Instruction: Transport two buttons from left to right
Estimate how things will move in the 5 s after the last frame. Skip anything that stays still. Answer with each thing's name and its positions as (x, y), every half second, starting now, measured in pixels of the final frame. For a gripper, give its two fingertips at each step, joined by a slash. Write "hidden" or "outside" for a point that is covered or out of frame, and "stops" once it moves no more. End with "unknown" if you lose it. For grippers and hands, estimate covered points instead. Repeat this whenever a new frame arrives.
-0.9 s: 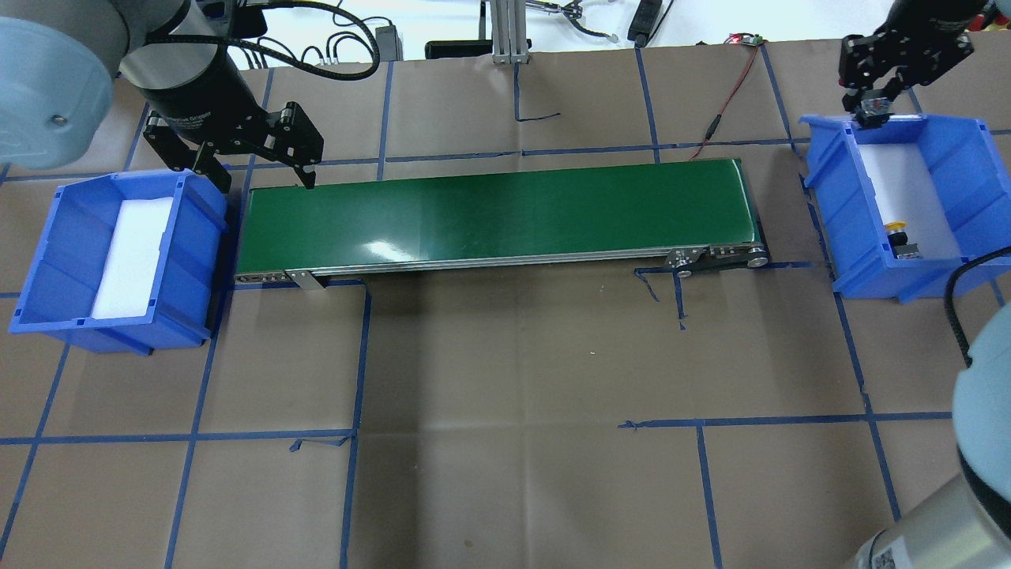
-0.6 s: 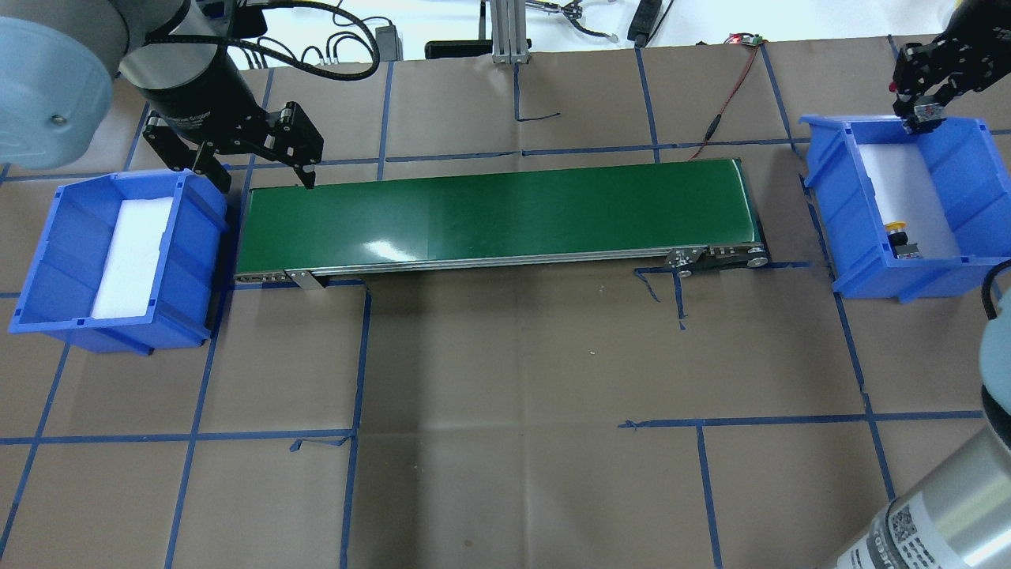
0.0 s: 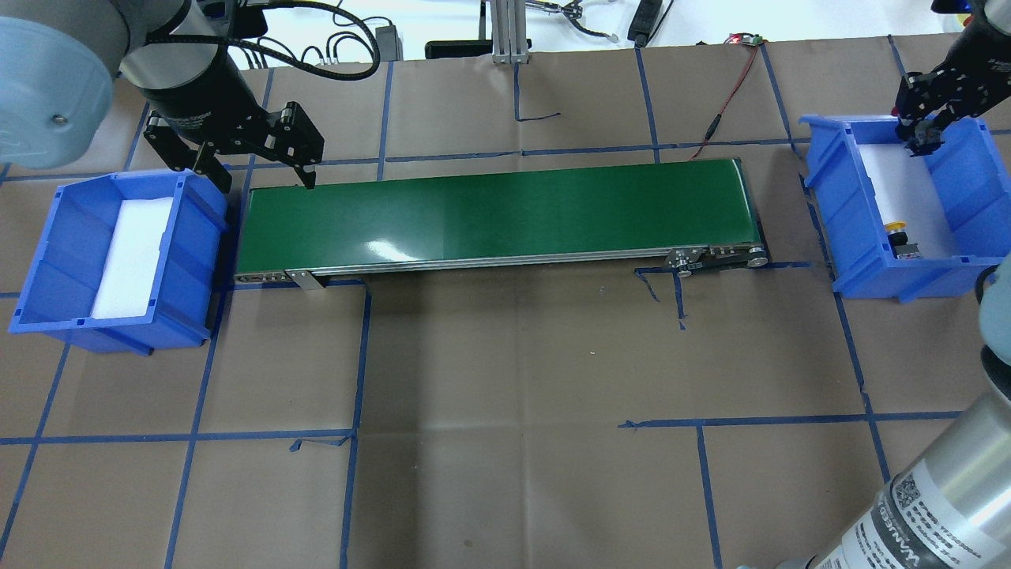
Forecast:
red-capped push button: (918, 133) (898, 157) (892, 176) (883, 183) stops
robot's right gripper: (905, 132)/(932, 131) (883, 157)/(909, 156) (876, 181)/(901, 181) (871, 181)/(904, 182) (872, 160)/(929, 161) (896, 93)/(961, 92) (836, 42)/(908, 34) (713, 84)/(788, 83) (657, 136)/(735, 128) (674, 195)/(758, 187) (677, 195)/(763, 186)

